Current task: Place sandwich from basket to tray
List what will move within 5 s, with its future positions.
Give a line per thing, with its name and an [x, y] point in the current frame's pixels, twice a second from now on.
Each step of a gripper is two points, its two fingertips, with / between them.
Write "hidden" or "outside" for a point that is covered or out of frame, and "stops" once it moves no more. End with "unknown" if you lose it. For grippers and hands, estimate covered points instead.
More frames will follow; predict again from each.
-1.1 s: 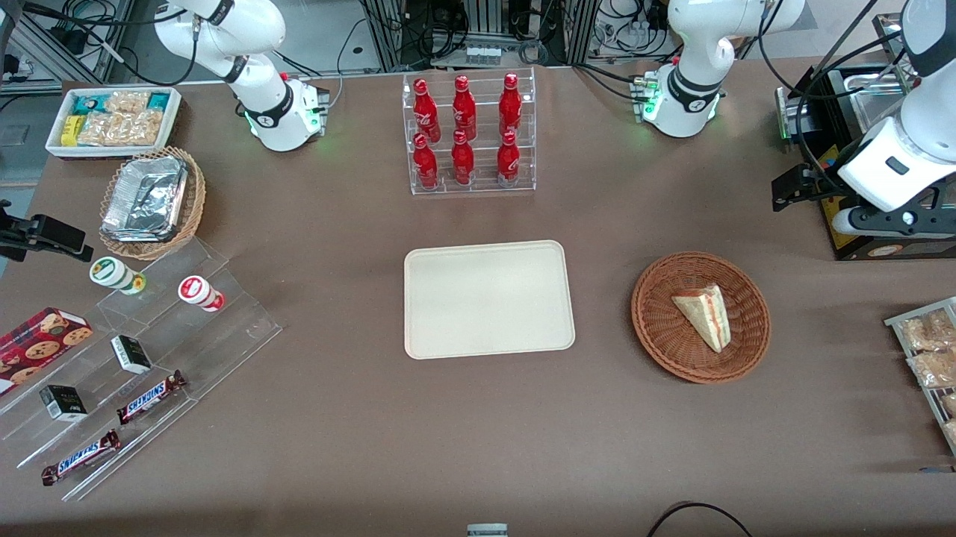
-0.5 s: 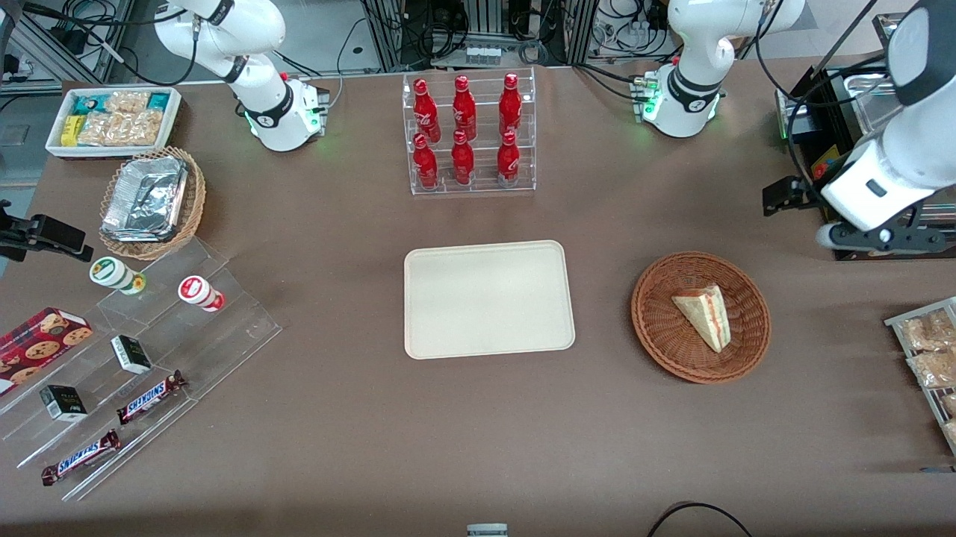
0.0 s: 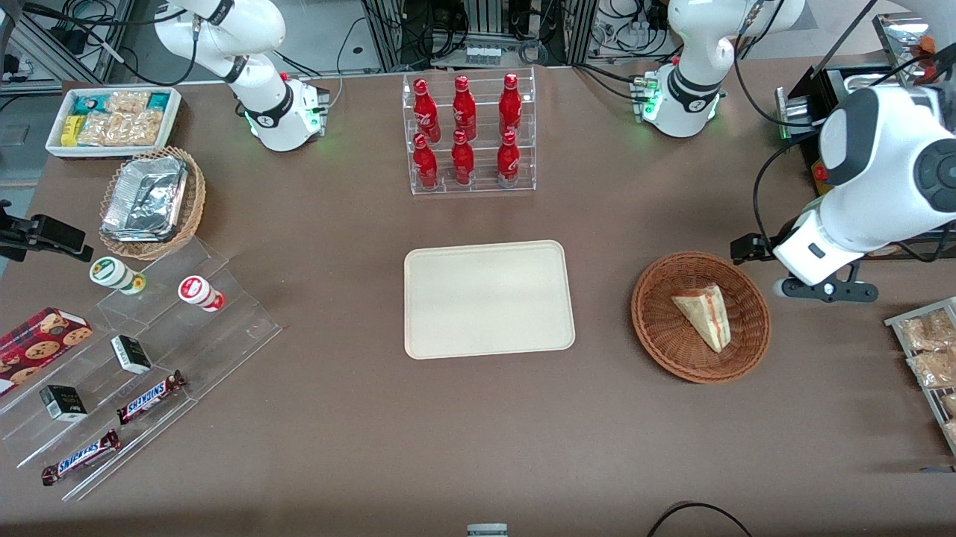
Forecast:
triangular sandwich: [707, 315] [707, 315] [707, 315] [707, 315] [707, 315] [707, 315] [707, 315] [689, 313] [633, 318] [563, 319] [521, 306]
gripper: [740, 258]/[793, 261] [721, 276]/[770, 279] [712, 288]/[758, 288] [707, 301]/[748, 289] [702, 307]/[735, 285] [695, 309]/[726, 289] [702, 305]/[714, 297] [698, 296]/[706, 292] [626, 302]/[634, 301] [557, 298]/[564, 297] [515, 287]/[522, 285]

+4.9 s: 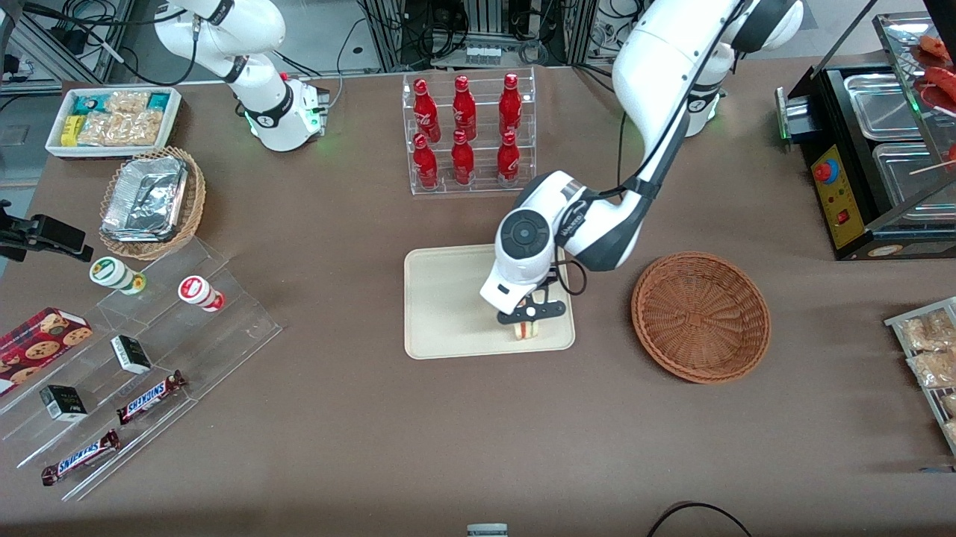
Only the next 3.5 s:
triangular sandwich: [524, 309] [511, 300] [508, 299] stops
gripper: [522, 290]/[530, 288] [508, 282]/[516, 281] [508, 284]/[515, 283] [492, 284]/[510, 279] [488, 294]/[529, 282] [564, 315]/[612, 308] [648, 317]/[698, 313] [722, 285]/[775, 287]

